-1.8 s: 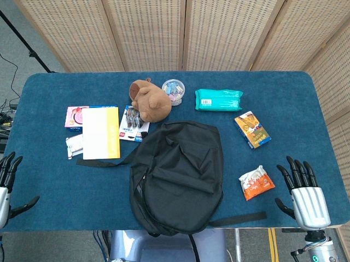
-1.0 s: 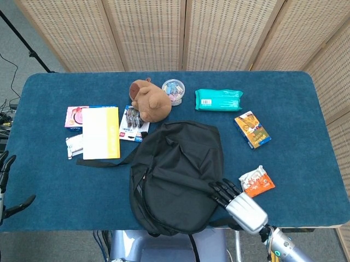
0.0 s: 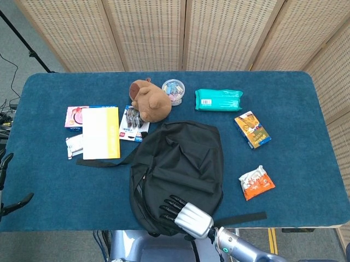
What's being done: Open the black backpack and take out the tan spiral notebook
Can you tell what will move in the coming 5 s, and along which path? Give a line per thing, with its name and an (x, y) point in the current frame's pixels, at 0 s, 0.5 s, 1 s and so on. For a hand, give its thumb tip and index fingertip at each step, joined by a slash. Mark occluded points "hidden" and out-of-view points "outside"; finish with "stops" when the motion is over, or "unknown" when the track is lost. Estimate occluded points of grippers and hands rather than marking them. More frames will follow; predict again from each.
left robot hand: (33, 193)/(13, 153) (31, 193)/(10, 153) (32, 193)/(12, 153) (33, 194)/(13, 153) (33, 194)/(14, 153) (34, 194)/(14, 153) (38, 195)/(20, 154) (62, 199)/(59, 161) (106, 207)/(119, 181) (145, 205)/(156, 188) (171, 199)/(179, 184)
right robot hand: (185, 237)/(161, 216) (177, 227)/(165, 212) (175, 223)/(165, 211) (176, 220)/(168, 211) (177, 216)/(170, 208) (178, 209)/(171, 200) (181, 199)/(174, 189) (188, 180)/(182, 169) (192, 172)/(186, 161) (192, 170)/(187, 158) (192, 167)/(188, 154)

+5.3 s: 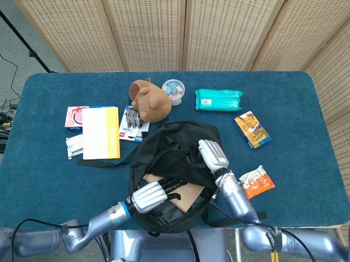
black backpack: (177, 176) (177, 176) (177, 175) (178, 173) (178, 173) (178, 172) (179, 171) stops
tan spiral notebook: (176, 183) (176, 183) (177, 182) (179, 179) (180, 179) (181, 178) (182, 176) (183, 174) (181, 167) (179, 167) (176, 169)
left robot hand: (180, 198)/(187, 183) (189, 193)/(194, 180) (193, 192)/(198, 179) (196, 190)/(200, 177) (197, 190)/(201, 176) (198, 190)/(202, 176) (199, 188)/(203, 175) (200, 185)/(203, 173) (198, 183)/(201, 174) (191, 182)/(197, 179) (185, 186)/(192, 181)
right robot hand: (192, 165)/(189, 153) (194, 163)/(191, 150) (196, 161)/(193, 148) (198, 161)/(195, 148) (199, 160)/(196, 147) (200, 160)/(197, 147) (201, 160)/(198, 146) (201, 160)/(198, 146) (202, 159)/(199, 145) (203, 158)/(200, 144) (204, 156)/(201, 142)

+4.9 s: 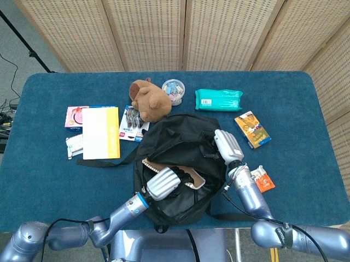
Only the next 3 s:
tan spiral notebook: (177, 168) (174, 174) (171, 185) (166, 196) (130, 180) (78, 159) (68, 142)
left robot hand: (187, 185)/(193, 181) (177, 188)/(186, 181) (169, 197)/(181, 183) (164, 191)/(176, 186) (122, 176)/(135, 170) (67, 143)/(69, 134) (60, 140)/(48, 112)
right robot hand: (205, 156)/(202, 142) (202, 157)/(200, 144) (204, 158)/(201, 145) (203, 162)/(200, 148) (200, 165)/(197, 152) (198, 174)/(194, 160) (197, 176)/(192, 162)

